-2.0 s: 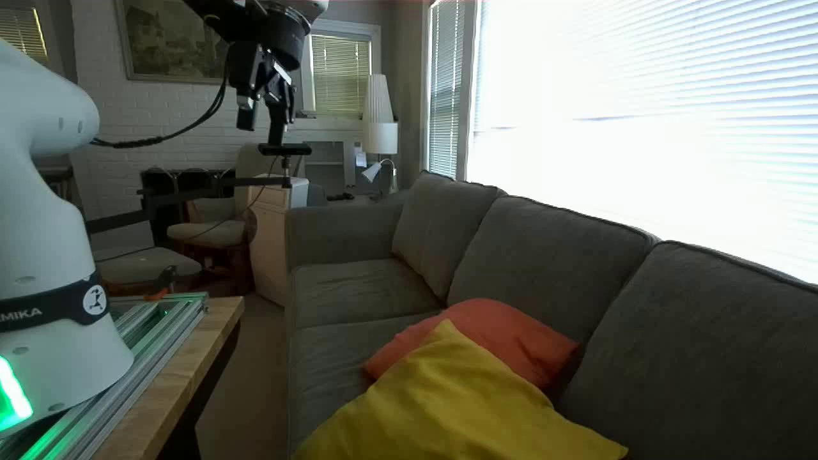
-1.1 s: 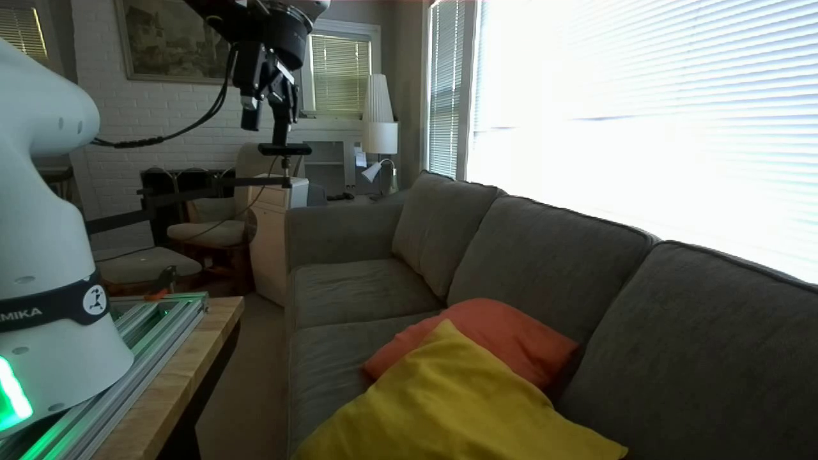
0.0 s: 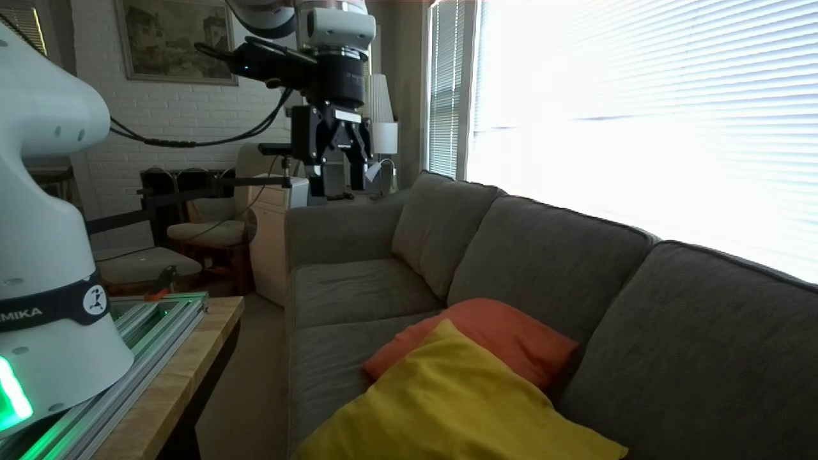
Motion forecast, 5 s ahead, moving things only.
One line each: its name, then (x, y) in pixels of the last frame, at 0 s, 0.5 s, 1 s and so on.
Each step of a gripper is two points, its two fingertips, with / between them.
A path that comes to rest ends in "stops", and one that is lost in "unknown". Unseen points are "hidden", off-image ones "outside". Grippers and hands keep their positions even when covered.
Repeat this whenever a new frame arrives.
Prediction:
gripper: (323, 195)/(359, 190) (330, 243)/(372, 234) (336, 248)/(377, 237) (389, 299)/(426, 276) (414, 369)/(453, 343) (429, 413)/(465, 391) (431, 417)/(467, 395) (418, 428)/(448, 407) (431, 446)/(461, 427) outside/(461, 452) outside

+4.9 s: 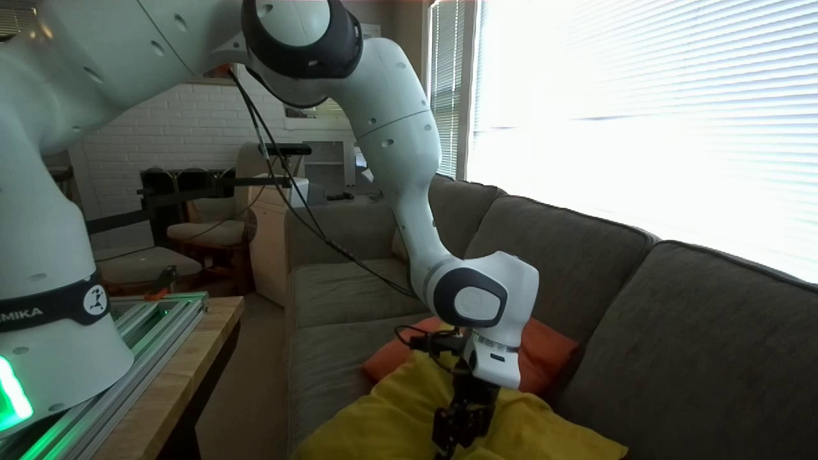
yellow pillow: (454, 428) (454, 426) (455, 424) (504, 427) (540, 403) (574, 371) (582, 381) (586, 394) (594, 401) (612, 408) (669, 418)
gripper: outside/(457, 459) (453, 454)/(456, 453) (464, 434)/(465, 433) (484, 409)/(486, 409) (515, 334)/(519, 334) (542, 247)/(546, 247) (570, 297)/(574, 297) (594, 306)/(597, 305) (588, 319)/(590, 318) (634, 363)/(638, 363) outside

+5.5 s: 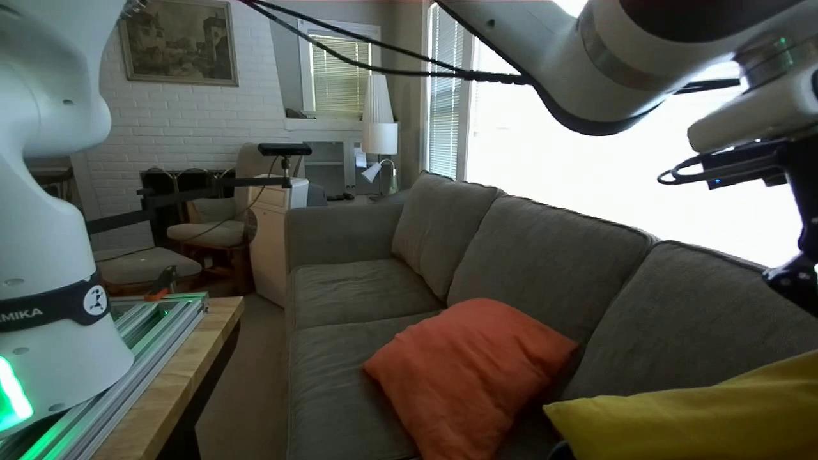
yellow pillow: (722, 427) (756, 443) (776, 449) stops
gripper: outside outside outside outside (670, 375)/(761, 378) (599, 417)/(659, 415) (528, 451)/(569, 451) (519, 456)/(560, 458) outside outside outside

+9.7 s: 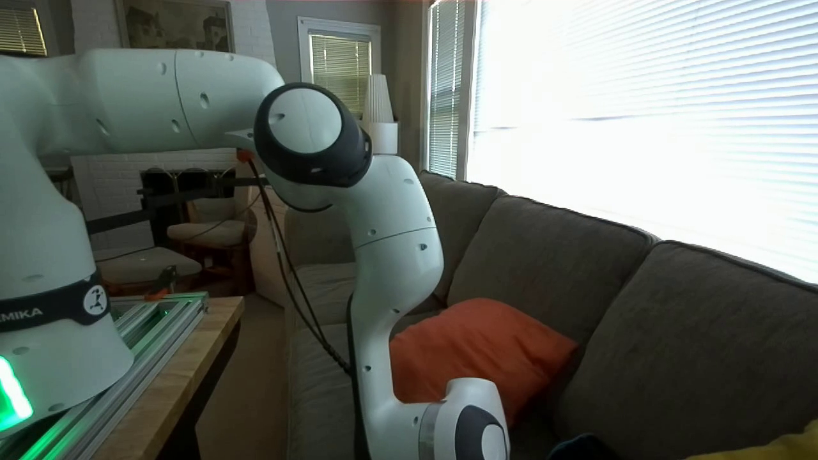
gripper: outside outside outside outside outside outside outside outside outside outside outside/(488, 459)

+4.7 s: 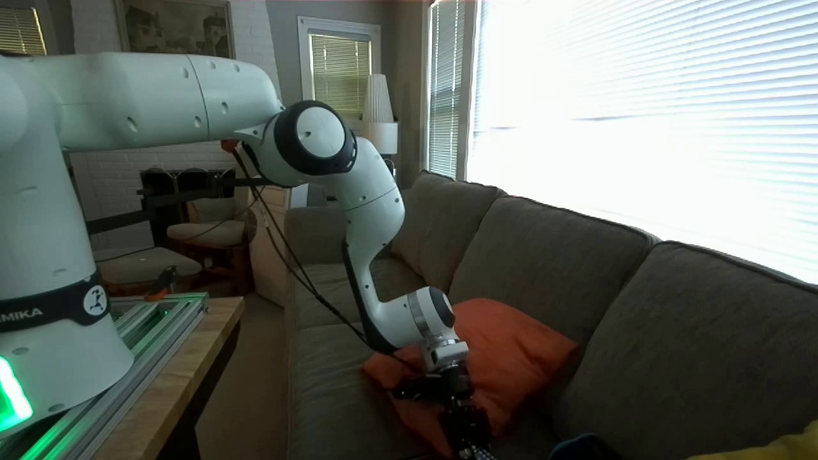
black remote control: (484, 456) (484, 454) (471, 453) (457, 451) (453, 448) (456, 443) (525, 434) (501, 445) hidden hidden hidden
gripper: outside outside outside outside (408, 423)/(432, 428) (421, 434)/(449, 441) (468, 422)/(494, 425) (462, 429)/(490, 432) outside outside outside

